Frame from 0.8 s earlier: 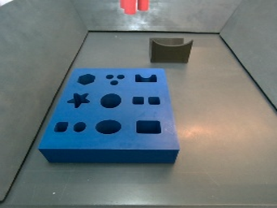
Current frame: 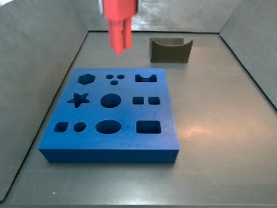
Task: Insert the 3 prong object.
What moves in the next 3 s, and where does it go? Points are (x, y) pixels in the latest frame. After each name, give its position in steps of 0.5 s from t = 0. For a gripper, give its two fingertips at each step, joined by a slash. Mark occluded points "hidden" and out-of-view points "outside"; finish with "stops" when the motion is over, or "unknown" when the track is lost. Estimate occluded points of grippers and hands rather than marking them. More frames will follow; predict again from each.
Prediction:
red three-prong peg: (120, 18) (118, 45) (117, 55) (116, 59) (115, 63) (115, 71) (111, 78)
blue shape-sorting board: (112, 113) (112, 113) (112, 113) (112, 113) (111, 113) (111, 114) (109, 120)
gripper: (131, 12)/(110, 13) (128, 41)/(109, 42) (126, 52)/(109, 53) (123, 53)/(106, 54) (123, 61)/(107, 62) (123, 68)/(107, 69) (120, 75)/(104, 77)

